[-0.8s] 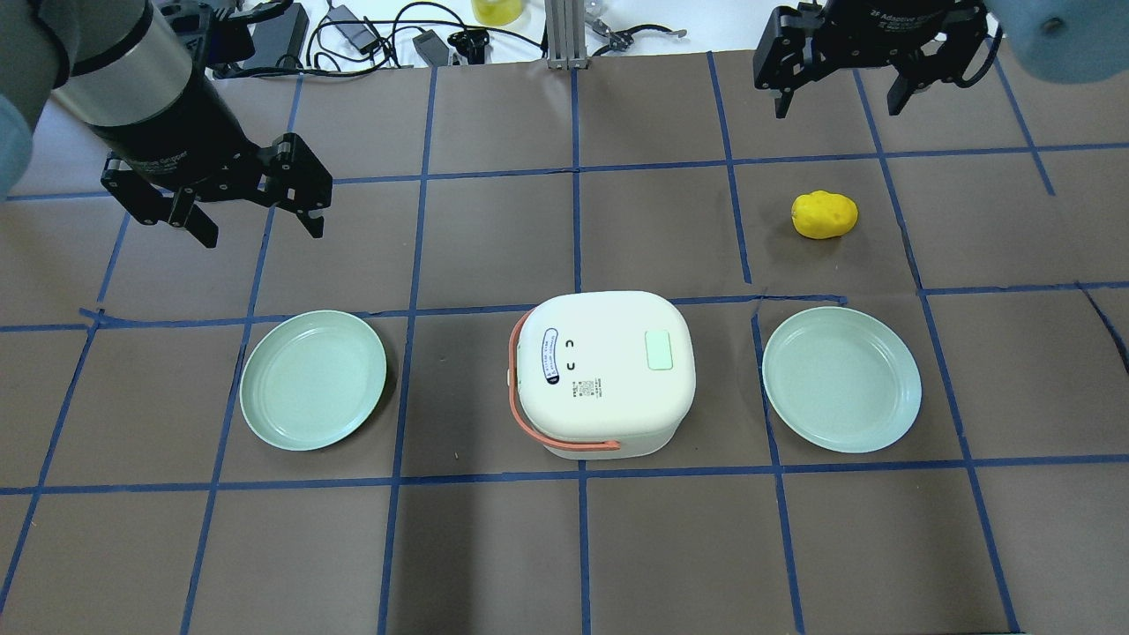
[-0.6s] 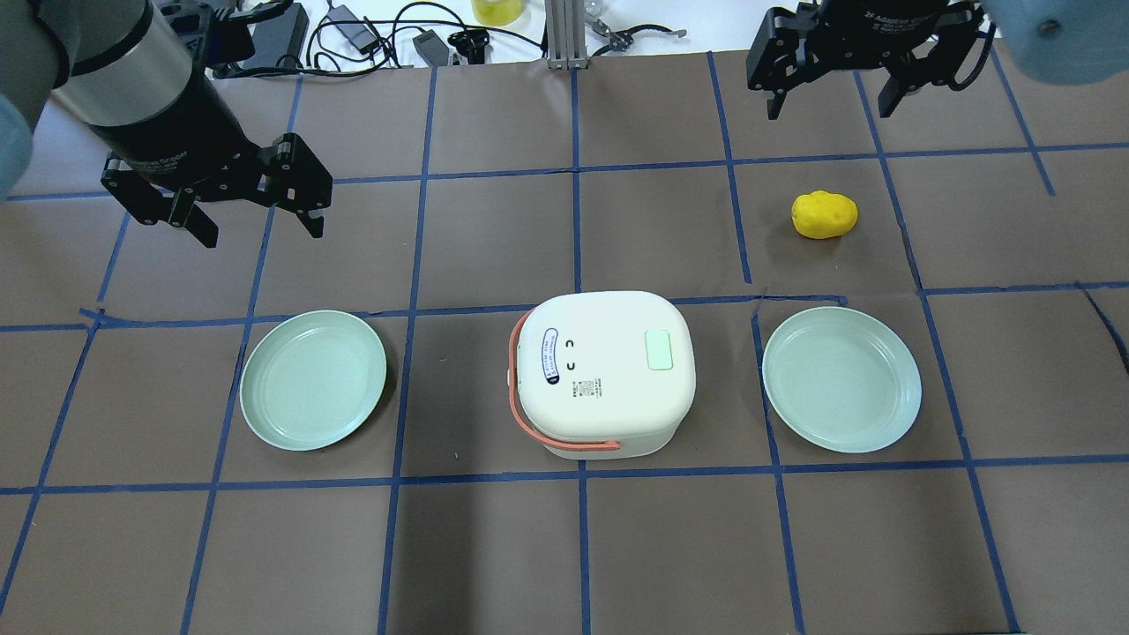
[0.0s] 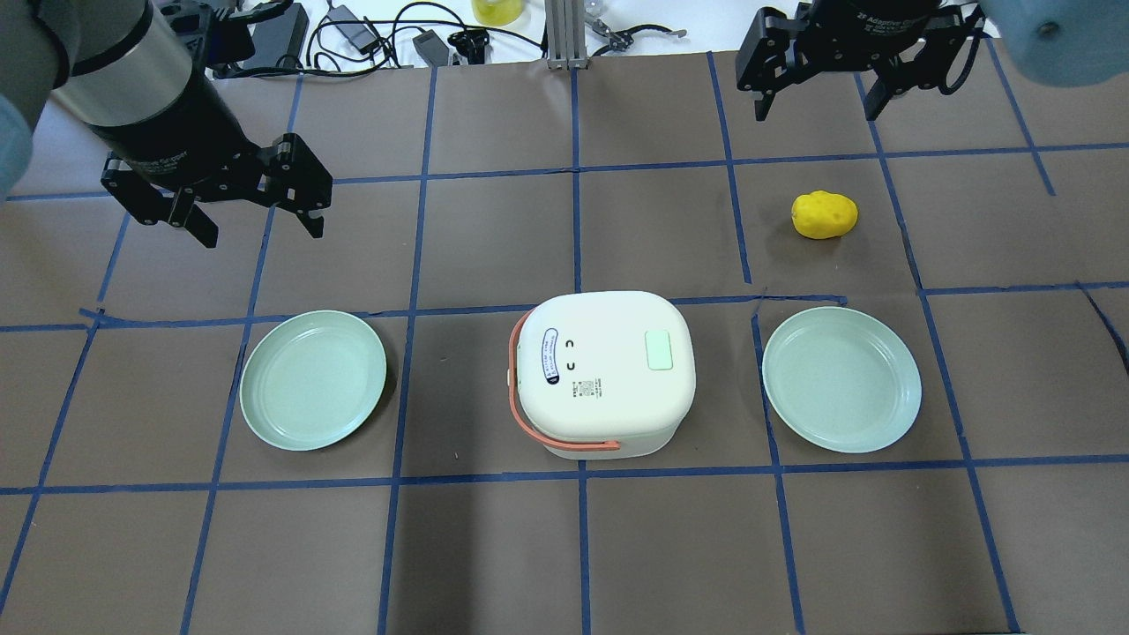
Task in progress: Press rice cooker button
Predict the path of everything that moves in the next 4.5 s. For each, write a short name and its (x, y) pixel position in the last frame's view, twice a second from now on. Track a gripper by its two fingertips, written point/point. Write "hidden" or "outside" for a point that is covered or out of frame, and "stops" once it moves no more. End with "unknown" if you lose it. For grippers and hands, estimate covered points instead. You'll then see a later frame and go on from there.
robot's right gripper: (764, 110)/(865, 110) (764, 112)/(866, 112) (761, 126)/(860, 127) (703, 260)/(747, 259) (678, 334)/(678, 334) (666, 348)/(666, 348) (665, 344)/(666, 344) (654, 273)/(705, 268) (715, 173)/(808, 164) (765, 127)/(862, 119)

